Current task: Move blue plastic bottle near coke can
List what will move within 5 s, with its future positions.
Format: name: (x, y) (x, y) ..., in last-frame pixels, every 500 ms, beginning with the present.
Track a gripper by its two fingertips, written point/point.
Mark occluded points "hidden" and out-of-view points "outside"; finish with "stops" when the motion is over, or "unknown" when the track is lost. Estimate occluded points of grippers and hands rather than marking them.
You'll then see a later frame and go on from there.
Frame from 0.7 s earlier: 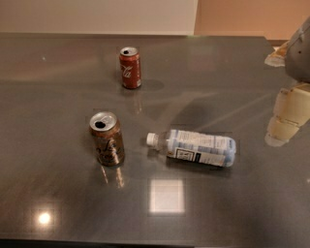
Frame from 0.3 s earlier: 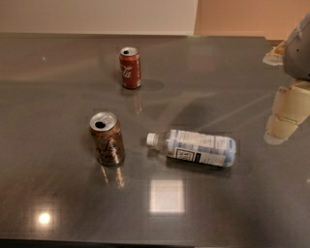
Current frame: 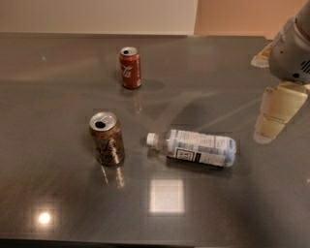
blue-labelled plastic bottle: (193, 148) (193, 148) (193, 148) (193, 148) (193, 148) (193, 148) (193, 148) (194, 148) (192, 135) (188, 115) (182, 101)
robot gripper: (262, 139)/(255, 62) (247, 144)/(240, 72) (236, 154)/(231, 84) (228, 168)/(223, 97) (219, 182)/(216, 111) (220, 177)/(217, 116) (220, 164)/(217, 132) (222, 163)/(218, 134) (220, 150)/(217, 122) (216, 130)/(213, 103) (207, 114)/(206, 89)

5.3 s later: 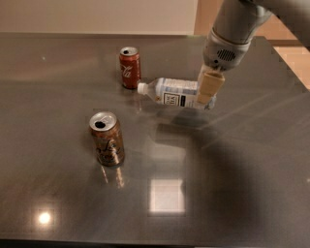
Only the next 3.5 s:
blue-labelled plastic bottle: (178, 93) (175, 90) (172, 86) (170, 84) (170, 85) (169, 86) (169, 85) (169, 84)
robot gripper: (201, 105)/(201, 82) (196, 101)/(197, 79) (192, 97)/(193, 76) (189, 94)/(191, 74) (188, 95)/(190, 76) (187, 96)/(189, 77) (187, 99)/(189, 73) (186, 102)/(189, 69)

